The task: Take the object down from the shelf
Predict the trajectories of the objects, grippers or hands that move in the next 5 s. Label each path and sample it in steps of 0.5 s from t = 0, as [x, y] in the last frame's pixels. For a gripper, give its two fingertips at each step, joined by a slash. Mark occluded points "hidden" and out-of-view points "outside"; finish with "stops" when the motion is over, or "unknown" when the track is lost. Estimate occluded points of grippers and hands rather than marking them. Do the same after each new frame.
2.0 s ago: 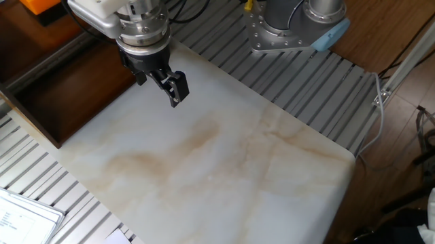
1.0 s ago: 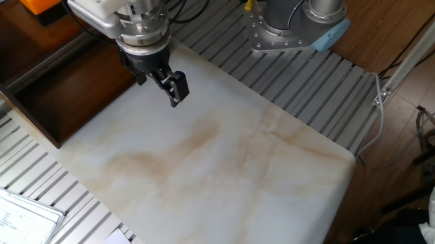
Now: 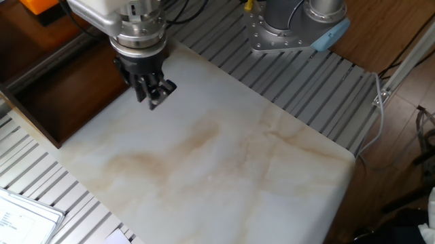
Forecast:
gripper: [151, 103]/[147, 101] [146, 97]/[143, 95] [144, 89]/[137, 86] [150, 74]/[130, 68] [148, 44]/[121, 41] [134, 19]/[101, 20] [129, 6]/[93, 9] outside outside outside outside

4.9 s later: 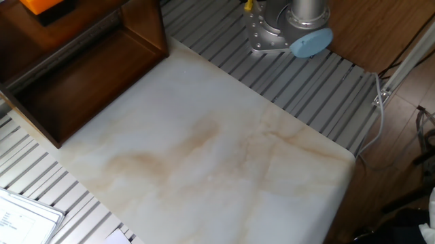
orange and black button box: [46, 4] [46, 4] [46, 4] [46, 4] [46, 4] [46, 4] [46, 4] [47, 4] [48, 4] [56, 2] [63, 1]
gripper: outside outside outside outside outside outside outside outside outside/[27, 1] outside outside

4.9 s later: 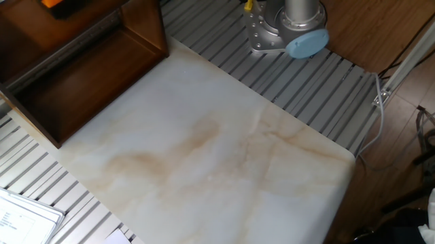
orange and black button box: [61, 1] [70, 0] [78, 0] [96, 2] [118, 12] [133, 30] [145, 50] [155, 74] [163, 100] [167, 118] [179, 132]
gripper: outside outside outside outside [119, 4]/[118, 4] [138, 30]/[137, 30] [148, 37]/[147, 37] [156, 81]/[155, 80] [164, 98]/[164, 98] [165, 116]/[165, 116] [179, 139]/[179, 139]

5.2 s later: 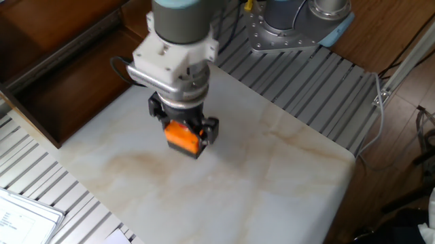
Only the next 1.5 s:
orange and black button box: [186, 137] [188, 135] [191, 147] [195, 151]
gripper: [185, 139]/[184, 138] [188, 135]/[188, 134] [186, 148]/[186, 147] [195, 153]/[195, 153]

